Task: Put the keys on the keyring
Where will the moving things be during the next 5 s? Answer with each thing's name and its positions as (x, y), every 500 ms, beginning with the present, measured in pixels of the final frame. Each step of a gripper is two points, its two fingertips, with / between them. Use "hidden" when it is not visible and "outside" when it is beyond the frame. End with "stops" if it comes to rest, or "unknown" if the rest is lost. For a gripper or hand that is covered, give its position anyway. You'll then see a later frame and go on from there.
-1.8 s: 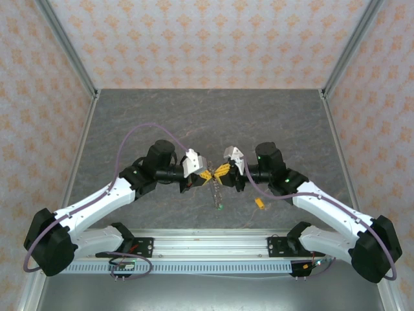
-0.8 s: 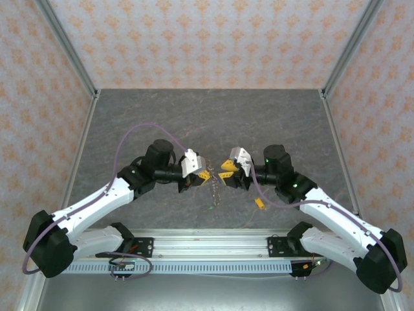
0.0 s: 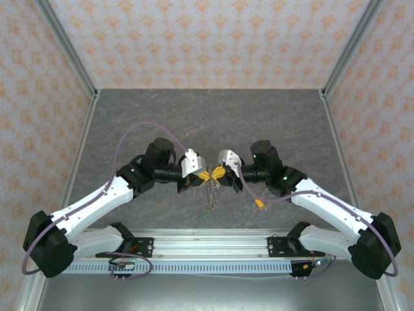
oval metal keyring plate: (212, 187) (213, 182) (212, 185) (216, 186) (214, 191) (212, 195) (210, 200) (213, 202) stops
key with green tag: (207, 214) (222, 205) (219, 204) (223, 207) (218, 208) (212, 209) (206, 211) stops
key with blue tag: (217, 185) hidden hidden hidden hidden hidden (230, 193) (233, 193) stops
robot's left gripper: (209, 177)/(209, 177) (209, 177)/(209, 177) (210, 178)/(210, 178) (210, 178)/(210, 178) (201, 178)/(201, 178) (208, 191)/(208, 191) (221, 196)/(221, 196) (226, 195)/(226, 200) (207, 164)/(212, 170) (179, 163)/(191, 164) (184, 179)/(192, 178)
robot's right gripper: (213, 176)/(214, 175) (220, 178)/(221, 175) (214, 180)/(215, 177) (215, 177)/(216, 174) (222, 175)/(227, 167) (231, 162)/(239, 157) (257, 160)/(267, 161) (248, 169)/(257, 171) (239, 172)/(247, 173) (227, 181)/(234, 180) (224, 186)/(231, 186)

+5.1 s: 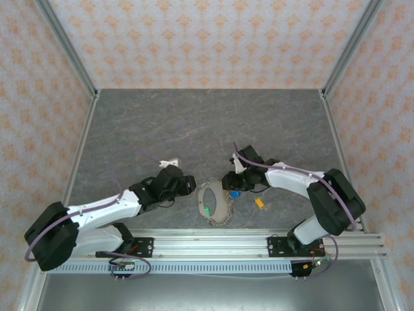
oval metal keyring plate: (215, 202) (215, 202) (215, 202) (215, 198) (213, 188) (211, 181) (212, 179) (210, 175) (202, 167) (197, 157) (196, 158)
key with green tag: (207, 211) (207, 211) (207, 211) (206, 209) (202, 204) (201, 200) (204, 202) (200, 200) (190, 193) (178, 180) (174, 174)
key with blue tag: (235, 194) (235, 194) (235, 194) (235, 194) hidden (230, 189) hidden hidden (212, 179) (207, 174) hidden
robot's left gripper: (186, 183)/(193, 181) (199, 190)/(203, 189) (203, 191)/(206, 190) (202, 190)/(205, 189) (190, 178)/(205, 175) (196, 175)/(208, 171) (203, 170)/(207, 168) (204, 165)/(204, 165) (196, 158)/(196, 158) (195, 145)/(195, 145) (198, 145)/(198, 145)
robot's right gripper: (224, 186)/(231, 187) (222, 189)/(228, 189) (221, 189)/(226, 189) (223, 188)/(224, 188) (227, 177)/(227, 178) (226, 167)/(226, 167) (226, 165)/(226, 165) (225, 162)/(225, 162) (232, 156)/(236, 155) (226, 176)/(229, 171) (205, 186)/(208, 181)

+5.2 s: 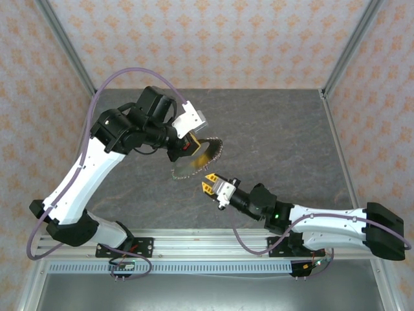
key with green tag: (173, 172) (174, 173) (173, 181) (172, 180) (168, 178) hidden hidden (169, 179) hidden hidden hidden
robot's right gripper: (204, 181)/(206, 176) (200, 181)/(204, 176) (201, 179)/(205, 173) (205, 181)/(208, 175) (201, 185)/(204, 180) (196, 182)/(199, 177) (193, 180)/(196, 175) (194, 176)/(197, 172) (193, 172)/(195, 169) stops

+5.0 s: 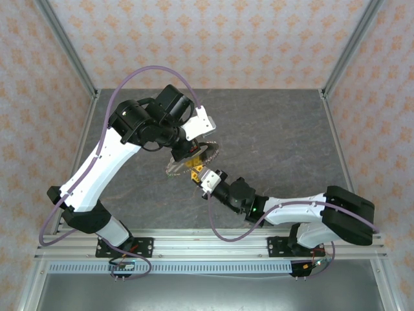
oval metal keyring plate: (192, 159) (192, 158) (191, 158) (191, 157) (191, 157) (190, 157) (190, 156) (189, 154) (194, 157) (200, 163) (206, 171)
robot's left gripper: (198, 149)/(198, 149) (198, 149)/(198, 149) (198, 148)/(198, 148) (197, 148)/(197, 148) (197, 148)/(197, 148) (197, 147)/(197, 148) (197, 147)/(197, 147) (193, 143)/(193, 143) (196, 142)/(196, 142) (194, 158)/(197, 158) (191, 173)/(195, 173)
robot's right gripper: (193, 170)/(195, 167) (193, 169)/(195, 167) (192, 168)/(194, 166) (192, 167)/(194, 165) (192, 167)/(193, 165) (191, 165)/(192, 164) (191, 165)/(192, 163) (192, 164)/(192, 164) (203, 167)/(203, 167) (208, 177)/(208, 177) (214, 192)/(214, 192)

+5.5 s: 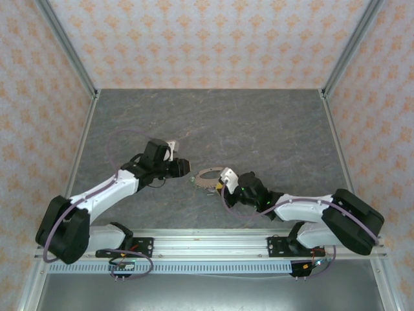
oval metal keyring plate: (212, 178) (209, 170) (205, 182) (210, 174) (211, 180) (212, 183) (212, 183) (213, 182) stops
key with green tag: (192, 180) (193, 174) (198, 181) (206, 174) (206, 181) hidden hidden hidden (208, 186) stops
robot's left gripper: (183, 167)/(189, 167) (174, 153)/(181, 153) (176, 155)/(181, 155) (182, 160)/(185, 161) (199, 163)/(201, 164) (212, 181)/(212, 181) (211, 183)/(211, 183) (209, 177)/(210, 177) (190, 154)/(195, 155) (191, 164)/(192, 165) (199, 173)/(200, 174)
robot's right gripper: (218, 186)/(218, 186) (219, 175)/(219, 175) (214, 192)/(214, 192) (218, 186)/(218, 186) (220, 191)/(220, 191) (224, 197)/(224, 197) (223, 191)/(223, 191) (223, 184)/(223, 184) (223, 179)/(223, 179) (221, 190)/(221, 190) (224, 188)/(224, 188)

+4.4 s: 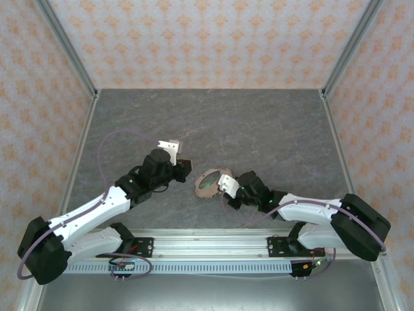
oval metal keyring plate: (213, 183) (214, 180) (214, 177) (218, 177) (214, 184) (209, 188) (204, 194) (210, 185) (214, 182) (218, 180) (220, 179)
key with green tag: (206, 186) (205, 185) hidden (212, 190) (202, 191) (195, 203) (193, 200) hidden (204, 194) (206, 195) (208, 194)
robot's left gripper: (188, 161)/(191, 161) (196, 171)/(197, 171) (208, 185)/(208, 185) (211, 182)/(211, 182) (204, 165)/(206, 166) (192, 158)/(195, 161) (189, 171)/(191, 172) (195, 174)/(198, 176) (202, 174)/(204, 176) (205, 188)/(207, 189) (212, 184)/(213, 184)
robot's right gripper: (221, 189)/(221, 189) (224, 186)/(224, 186) (222, 183)/(222, 183) (221, 186)/(221, 186) (224, 178)/(224, 178) (216, 182)/(216, 182) (213, 201)/(213, 201) (220, 188)/(220, 188) (224, 186)/(224, 186) (224, 192)/(224, 192) (226, 190)/(226, 190)

